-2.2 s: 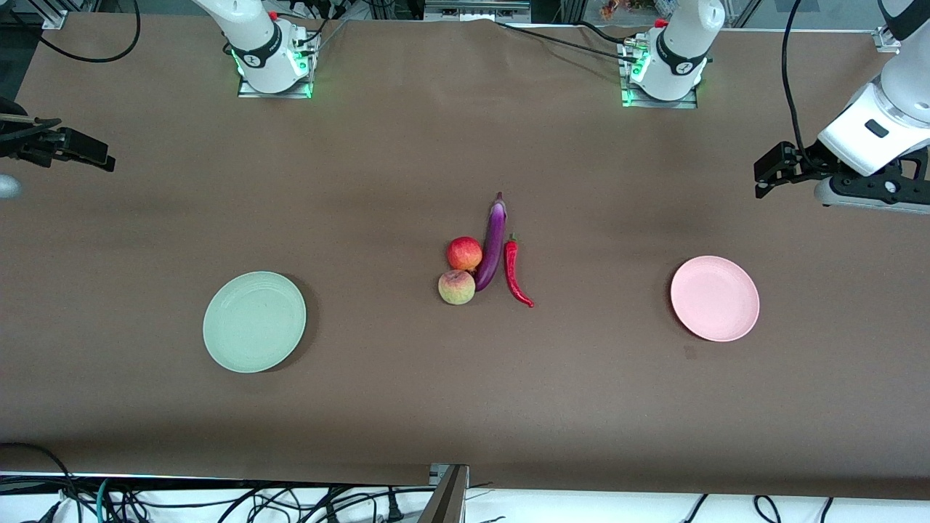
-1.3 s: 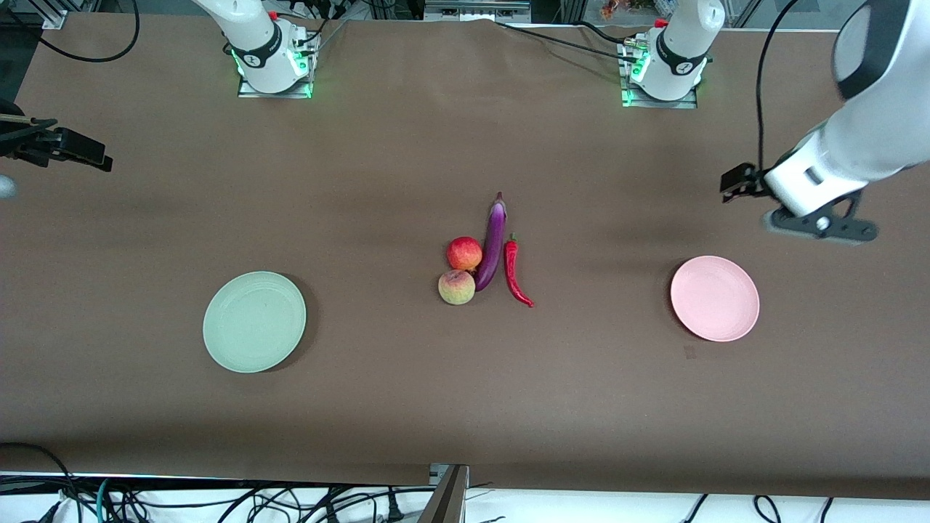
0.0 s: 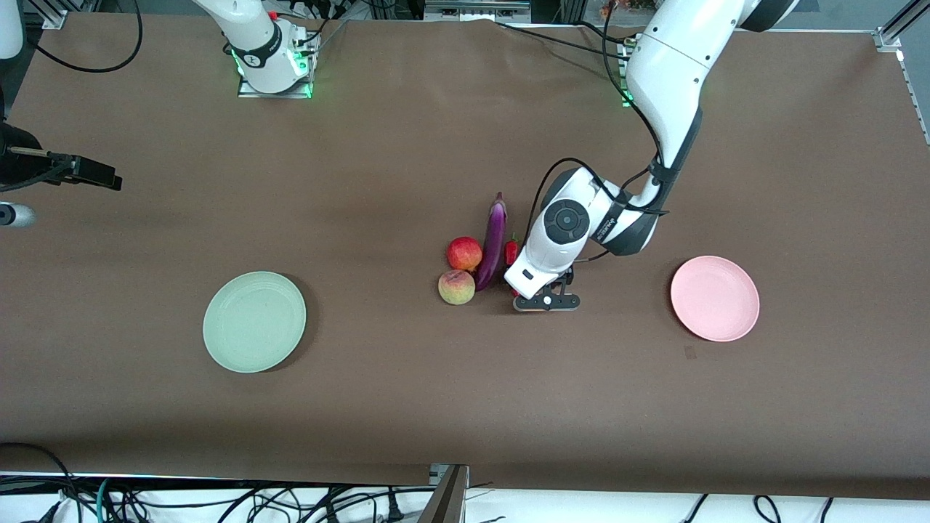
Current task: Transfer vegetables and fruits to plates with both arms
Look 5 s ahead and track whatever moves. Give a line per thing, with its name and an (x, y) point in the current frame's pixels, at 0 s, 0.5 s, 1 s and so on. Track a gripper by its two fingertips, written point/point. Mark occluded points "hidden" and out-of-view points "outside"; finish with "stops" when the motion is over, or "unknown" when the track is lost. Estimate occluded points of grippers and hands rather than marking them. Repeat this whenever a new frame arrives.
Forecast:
red chili pepper: (514, 273) hidden hidden hidden (575, 280) hidden hidden hidden (711, 304) stops
red pomegranate: (464, 254) (464, 254) (464, 254) (464, 254) (464, 254) (464, 254) (463, 254) (462, 256) (452, 265) (435, 272) (430, 276)
robot's left gripper: (511, 284)/(549, 284) (504, 282)/(537, 278) (510, 281)/(518, 279) (534, 275)/(540, 275) (616, 280)/(623, 281) (705, 304)/(712, 307) (703, 307)/(718, 314) (669, 298)/(707, 315) (611, 285)/(648, 302) (577, 282)/(612, 293) (547, 284)/(583, 292)
robot's right gripper: (63, 180)/(118, 185) (105, 211)/(157, 214) (217, 248)/(263, 255) (330, 254)/(370, 267) (405, 247)/(442, 262) (446, 239)/(481, 252) (448, 238)/(482, 250) (451, 240)/(479, 250) (454, 248)/(469, 254) (438, 249)/(473, 260) (426, 257)/(463, 265)

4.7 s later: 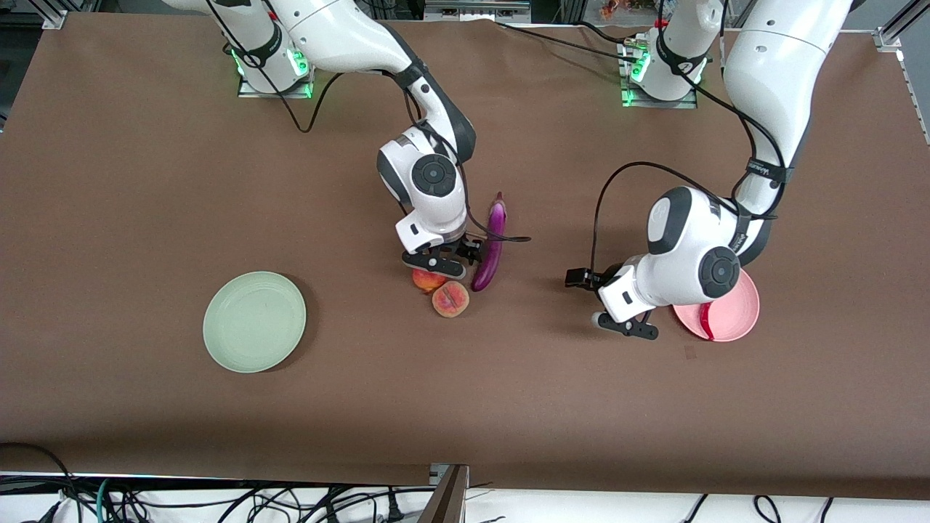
red chili pepper: (711, 304) (711, 304) (711, 304) (711, 304) (711, 304) (711, 304) (711, 304) (711, 304) (712, 304) (724, 311) (728, 312)
purple eggplant: (493, 243) (493, 243) (493, 243) (494, 244) (494, 244) (502, 253) (569, 276) (658, 282) (726, 271) (718, 275) (722, 278)
red pomegranate: (429, 275) (430, 276) (430, 275) (430, 274) (430, 273) (430, 273) (430, 273) (430, 273) (430, 273) (420, 275) (339, 294)
robot's left gripper: (568, 282)/(603, 292) (541, 282)/(577, 289) (535, 277)/(571, 285) (488, 237)/(522, 251) (473, 231)/(505, 246) (483, 244)/(497, 251) (547, 278)/(560, 283) (681, 285)/(695, 293) (717, 270)/(730, 278) (714, 269)/(743, 287) (751, 273)/(797, 295)
robot's right gripper: (433, 252)/(469, 262) (421, 255)/(458, 263) (405, 263)/(443, 269) (403, 266)/(441, 272) (406, 272)/(445, 278) (408, 275)/(446, 281) (407, 277)/(445, 282) (407, 276)/(445, 281) (410, 278)/(447, 282) (407, 280)/(441, 284) (316, 289)/(354, 290)

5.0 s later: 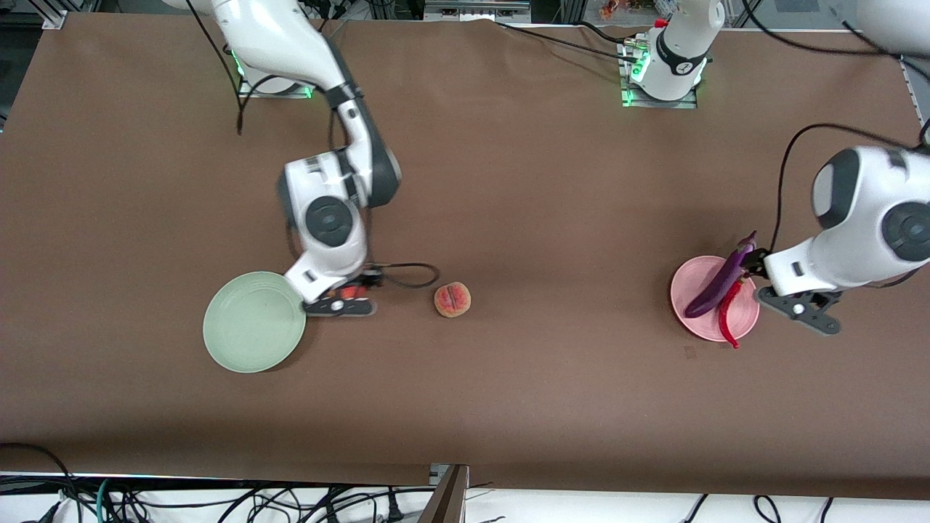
red pomegranate: (349, 292) (215, 315) (233, 317) hidden (235, 308) stops
yellow-pink peach: (452, 299) (452, 299) (452, 299) (452, 299) (452, 299) (452, 299) (452, 299) (452, 299) (452, 299) (433, 301) (386, 301)
robot's left gripper: (747, 274)/(791, 296) (796, 237)/(859, 258) (792, 225)/(856, 230) (772, 194)/(833, 201) (769, 195)/(829, 201) stops
robot's right gripper: (326, 286)/(364, 287) (193, 318)/(232, 312) (214, 321)/(251, 316) (230, 319)/(272, 313) (360, 293)/(402, 300) (415, 296)/(454, 302) (434, 289)/(473, 293) (433, 295)/(471, 299) (433, 301)/(470, 303) (434, 304)/(467, 306) (365, 306)/(400, 309)

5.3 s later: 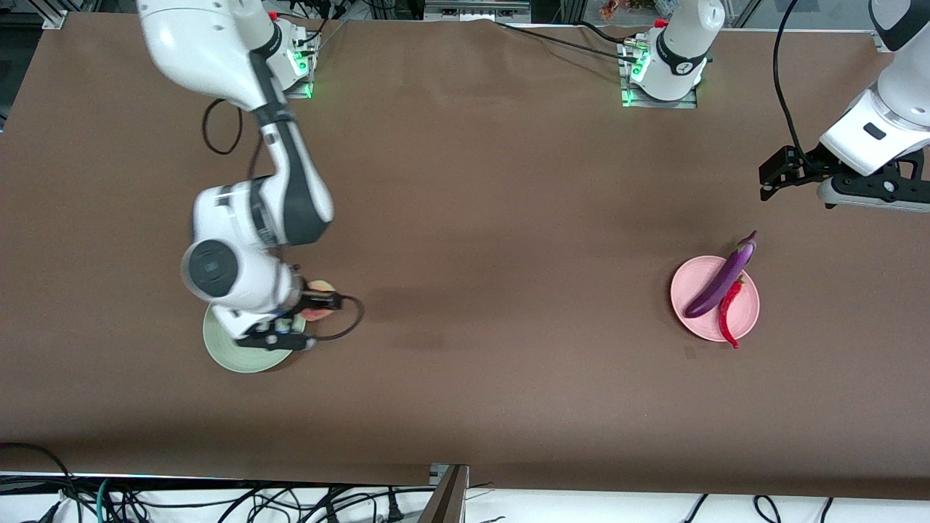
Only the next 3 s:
yellow-pink peach: (317, 299) (261, 302) stops
robot's right gripper: (294, 303)/(331, 305) (241, 301)/(275, 306) (237, 307)/(274, 312) (214, 301)/(257, 301) (136, 257)/(187, 255) (107, 174)/(161, 184) (120, 157)/(174, 169)

